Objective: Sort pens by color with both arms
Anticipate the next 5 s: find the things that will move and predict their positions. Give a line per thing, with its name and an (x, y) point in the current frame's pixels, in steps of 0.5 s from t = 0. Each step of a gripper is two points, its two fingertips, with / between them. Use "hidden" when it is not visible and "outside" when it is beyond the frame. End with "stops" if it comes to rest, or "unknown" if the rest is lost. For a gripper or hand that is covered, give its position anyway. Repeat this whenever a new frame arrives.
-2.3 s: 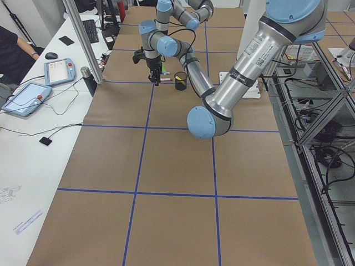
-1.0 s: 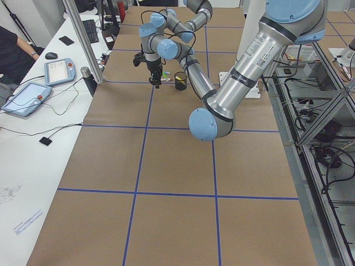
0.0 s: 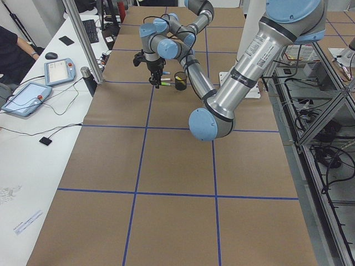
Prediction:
robot's left gripper: (158, 89)/(160, 85) (158, 88)/(160, 84) (160, 85)/(161, 81) (166, 76)/(164, 72) (172, 76)/(167, 71) (178, 77)/(173, 72) (177, 76)/(173, 72) (177, 78)/(172, 74) (177, 78)/(172, 74) (177, 80)/(172, 76) (180, 81)/(175, 77)
robot's right gripper: (161, 73)/(162, 69) (157, 68)/(158, 61) (157, 57)/(156, 50) (160, 46)/(158, 40) (162, 39)/(159, 33) (162, 36)/(159, 30) stops

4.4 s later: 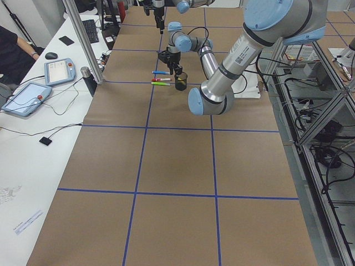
yellow highlighter pen: (180, 81) (180, 81) (180, 81) (181, 81) (183, 82) (183, 78) (183, 74) (175, 73) (166, 74) (162, 78) (158, 82)
robot's left gripper: (177, 79)/(172, 75) (180, 81)/(175, 77) (180, 81)/(176, 78) (179, 80)/(177, 79) (179, 79)/(177, 77) (180, 75)/(179, 74) (179, 71)/(178, 69) (171, 66)/(170, 65) (157, 70)/(157, 69) (149, 74)/(149, 73) (149, 79)/(149, 77)

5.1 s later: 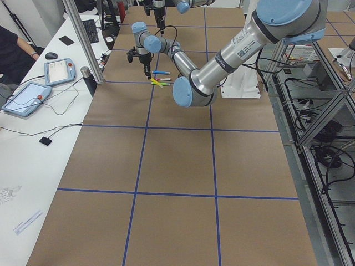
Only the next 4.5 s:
yellow highlighter pen: (157, 83) (158, 86) (160, 89) (161, 92) (161, 96) stops
robot's left gripper: (150, 79)/(150, 78) (155, 81)/(155, 79) (158, 81)/(158, 80) (159, 82)/(159, 79) (153, 80)/(154, 73) (140, 89)/(143, 79) (125, 102)/(133, 90) (112, 121)/(123, 108) (111, 143)/(124, 128) (115, 155)/(128, 139)
robot's right gripper: (162, 35)/(159, 29) (162, 34)/(159, 29) (162, 34)/(159, 29) (162, 34)/(159, 28) (160, 31)/(157, 26) (153, 23)/(151, 18) (151, 16)/(149, 12) (153, 12)/(151, 8) stops

